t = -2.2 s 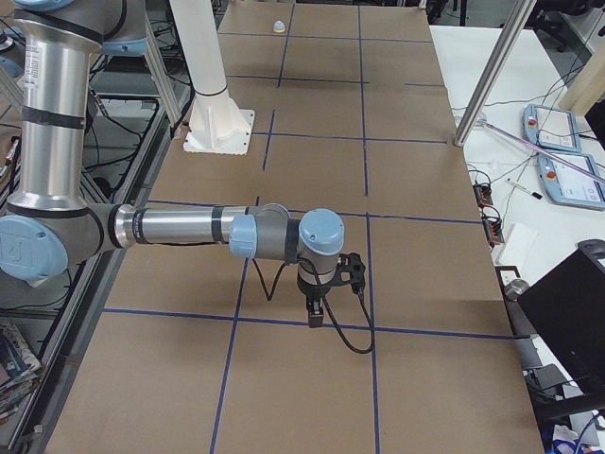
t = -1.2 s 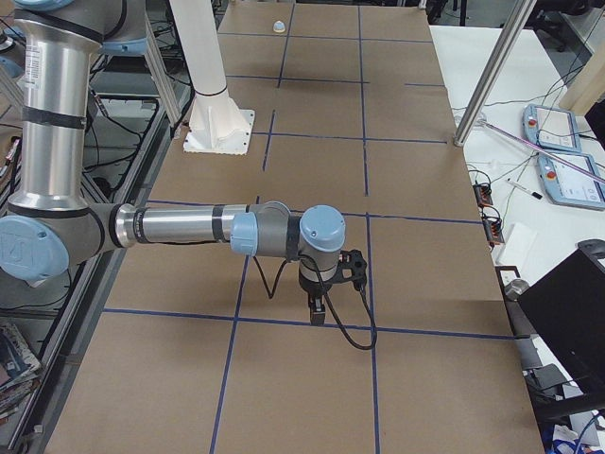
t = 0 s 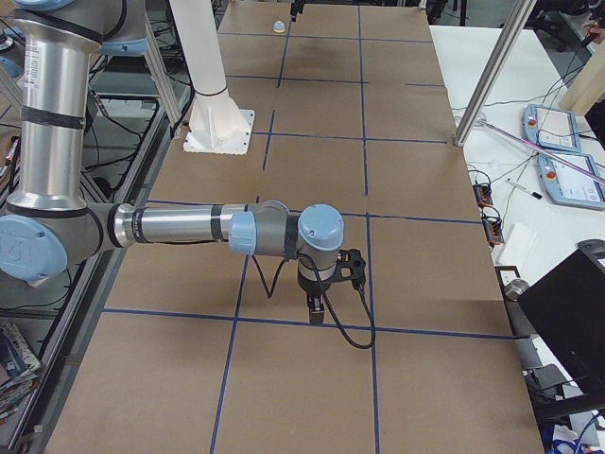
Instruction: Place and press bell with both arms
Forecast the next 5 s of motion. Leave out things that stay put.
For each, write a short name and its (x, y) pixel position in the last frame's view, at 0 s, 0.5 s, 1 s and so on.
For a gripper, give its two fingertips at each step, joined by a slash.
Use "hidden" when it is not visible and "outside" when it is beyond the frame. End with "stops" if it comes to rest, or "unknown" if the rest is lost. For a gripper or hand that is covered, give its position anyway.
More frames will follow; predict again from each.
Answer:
small blue and white bell: (279, 26) (279, 26) (279, 26) (279, 26) (279, 26) (279, 26) (282, 26) (293, 23) (303, 20) (314, 17) (326, 52)
robot's left gripper: (299, 19)/(292, 26) (288, 23)/(281, 29) (284, 25)/(276, 30) (283, 25)/(276, 30) (283, 25)/(276, 31) (283, 27)/(276, 32) (283, 30)/(277, 34) (290, 29)/(284, 33) (307, 22)/(302, 26) (324, 20)/(321, 25) (343, 38)/(342, 43)

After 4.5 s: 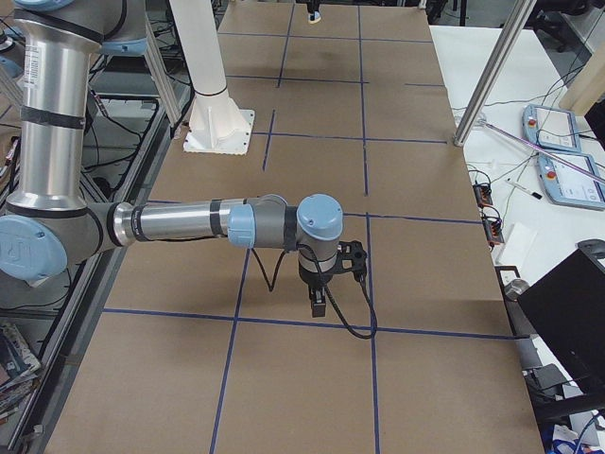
small blue and white bell: (314, 17) (326, 52) (339, 87) (348, 115) (350, 129) hidden hidden hidden hidden (353, 137) (353, 137)
robot's left gripper: (324, 20)/(321, 25) (343, 38)/(342, 43) (343, 81)/(344, 89) (348, 113)/(351, 122) (349, 128)/(352, 137) (350, 121)/(353, 135) (352, 94)/(353, 107) (350, 60)/(347, 70) (355, 26)/(350, 35) (350, 2)/(345, 11) outside/(339, 4)
robot's right gripper: (313, 278)/(317, 311) (313, 278)/(317, 311) (313, 279)/(317, 312) (313, 280)/(316, 312) (313, 280)/(316, 312) (313, 279)/(317, 312) (318, 263)/(321, 295) (338, 207)/(340, 236) (348, 143)/(346, 164) (344, 113)/(340, 129) (352, 113)/(349, 127)

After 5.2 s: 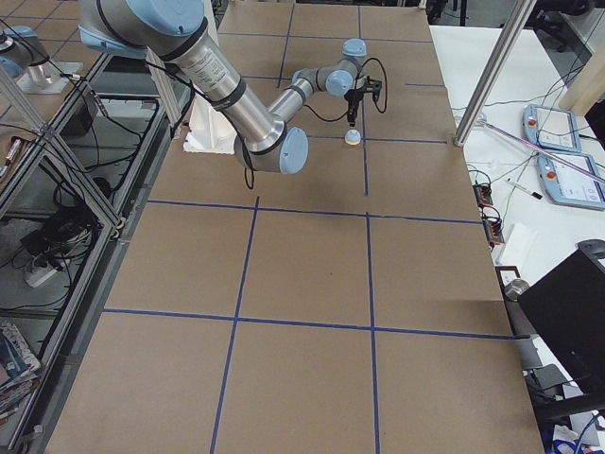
robot's left gripper: outside/(338, 4) outside/(337, 5) outside/(337, 5) outside/(337, 5) outside/(334, 6) outside/(329, 6) outside/(324, 2) stops
robot's right gripper: (354, 116)/(352, 127) (357, 126)/(357, 126) (356, 130)/(356, 130) (355, 131)/(355, 131) (365, 121)/(365, 121) (387, 147)/(387, 147) (385, 203)/(385, 203) (358, 260)/(358, 260) (326, 291)/(329, 310) (316, 291)/(318, 322) (314, 291)/(317, 323)

